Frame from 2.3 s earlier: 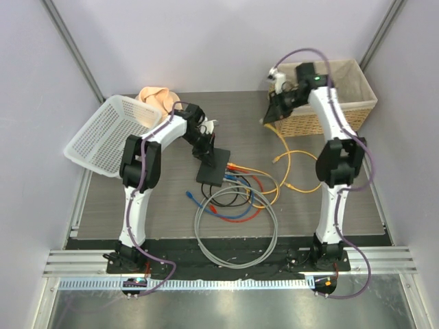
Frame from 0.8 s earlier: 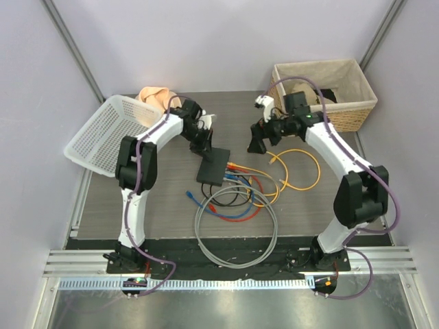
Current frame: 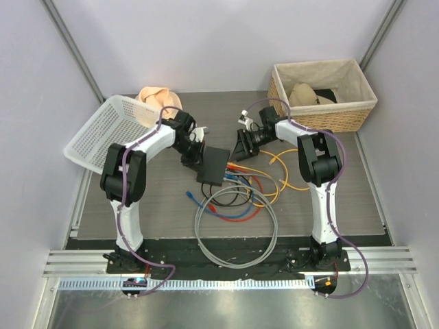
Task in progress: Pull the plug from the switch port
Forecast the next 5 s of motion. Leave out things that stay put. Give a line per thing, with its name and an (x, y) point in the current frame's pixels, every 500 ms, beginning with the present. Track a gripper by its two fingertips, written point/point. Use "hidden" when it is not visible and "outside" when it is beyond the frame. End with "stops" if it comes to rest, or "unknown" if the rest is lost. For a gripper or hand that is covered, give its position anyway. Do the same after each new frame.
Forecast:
robot's left gripper: (203, 173)/(203, 173) (204, 173)/(205, 173) (204, 173)/(205, 173) (205, 173)/(205, 173) (205, 173)/(205, 173) (205, 173)/(205, 173) (206, 173)/(206, 173) (208, 174)/(208, 174) (210, 172)/(210, 172) (213, 170)/(213, 170) (214, 170)/(214, 170)

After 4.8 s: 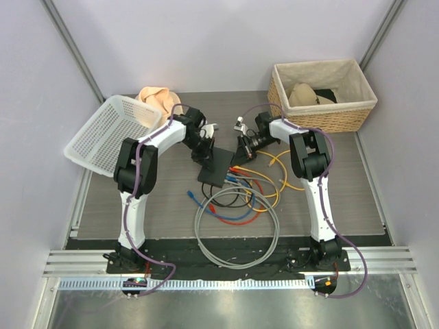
yellow ethernet cable: (261, 188) (261, 188) (263, 186) (272, 179) (269, 175) (269, 175) (269, 175) (266, 169) stops
robot's left gripper: (214, 170)/(214, 170) (214, 170)/(214, 170) (214, 170)/(214, 170) (215, 169)/(215, 169) (215, 169)/(215, 169) (215, 169)/(215, 169) (206, 169)/(206, 169) (203, 173)/(203, 173) stops
robot's right gripper: (234, 167)/(234, 167) (235, 166)/(235, 167) (244, 165)/(244, 165) (283, 134)/(284, 134) (276, 160)/(286, 147) (244, 144)/(253, 135) (235, 159)/(237, 159) (224, 152)/(229, 152) (226, 156)/(230, 157) (224, 160)/(227, 162) (224, 161)/(226, 163)

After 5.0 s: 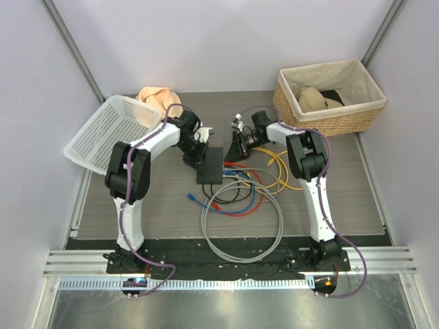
red ethernet cable: (242, 191) (242, 191) (242, 191) (242, 190) (242, 190) (244, 187) (247, 182) (258, 177) (251, 183) (247, 186) (247, 186)
robot's left gripper: (204, 173)/(204, 173) (203, 173)/(204, 173) (203, 173)/(204, 173) (203, 173)/(203, 173) (203, 173)/(203, 173) (203, 173)/(203, 173) (203, 173)/(203, 173) (208, 164)/(208, 164) (203, 161)/(203, 161) (202, 164)/(202, 164) (202, 171)/(202, 171)
robot's right gripper: (224, 161)/(226, 163) (224, 163)/(226, 164) (225, 163)/(225, 164) (224, 162)/(224, 162) (225, 161)/(225, 161) (229, 160)/(229, 160) (236, 152)/(237, 152) (263, 141)/(263, 141) (273, 152)/(287, 140) (229, 150)/(236, 145) (226, 156)/(230, 156)

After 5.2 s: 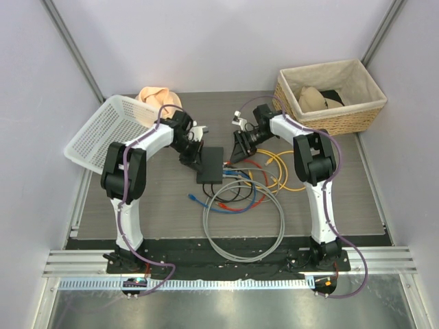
black ethernet cable: (228, 187) (228, 187) (228, 187) (228, 187) (228, 187) (228, 187) (228, 187) (228, 187) (229, 188) (233, 187) (240, 183)
robot's right gripper: (230, 162)/(234, 162) (231, 164)/(236, 164) (226, 163)/(231, 164) (224, 166)/(227, 167) (223, 166)/(225, 167) (223, 167)/(224, 167) (224, 167)/(224, 167) (225, 167)/(226, 167) (230, 168)/(230, 168) (250, 162)/(250, 162) (267, 149)/(267, 149)

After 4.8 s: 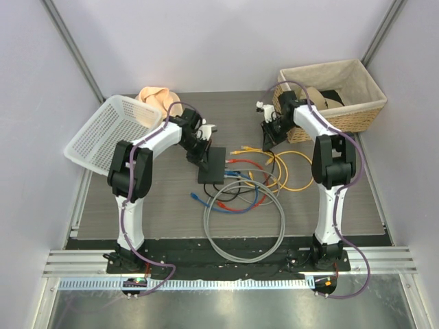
robot's right gripper: (265, 150)/(265, 150) (260, 145)/(266, 142) (235, 148)/(243, 144) (225, 164)/(229, 164) (226, 166)/(228, 167) (226, 169)/(229, 170) (224, 169)/(227, 171) (226, 168)/(227, 170) stops

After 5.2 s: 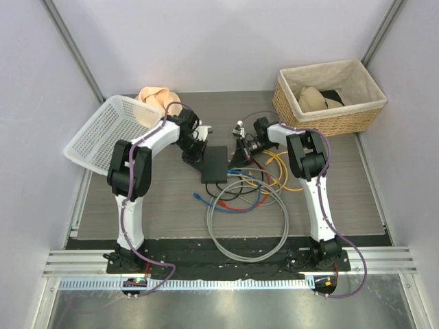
black network switch: (214, 164) (221, 160) (230, 156) (221, 162) (212, 168) (213, 168) (213, 168) (213, 168) (214, 168) (216, 166) (217, 163)
black ethernet cable: (238, 183) (242, 181) (246, 179) (240, 182) (235, 185) (236, 184) stops
blue ethernet cable: (233, 195) (240, 191) (247, 189) (242, 193) (237, 197) stops
coiled thick gray cable: (248, 219) (253, 217) (259, 215) (256, 217) (253, 219) stops
thin gray ethernet cable: (257, 184) (261, 182) (268, 182) (263, 185) (261, 188) (266, 187) (269, 183) stops
robot's left gripper: (203, 171)/(203, 171) (206, 170)/(206, 170) (206, 175)/(206, 175) (216, 165)/(217, 165) (221, 165)/(221, 165) (221, 165)/(221, 165) (220, 165)/(220, 165) (208, 170)/(208, 170) (203, 184)/(203, 184) (201, 189)/(201, 189) (202, 185)/(202, 185)
robot's right gripper: (230, 168)/(230, 168) (235, 165)/(236, 165) (247, 158)/(247, 158) (231, 168)/(232, 168) (230, 171)/(230, 172) (251, 166)/(251, 167) (260, 143)/(269, 141) (236, 146)/(245, 143) (233, 162)/(237, 164) (231, 172)/(234, 174) (230, 171)/(232, 174)

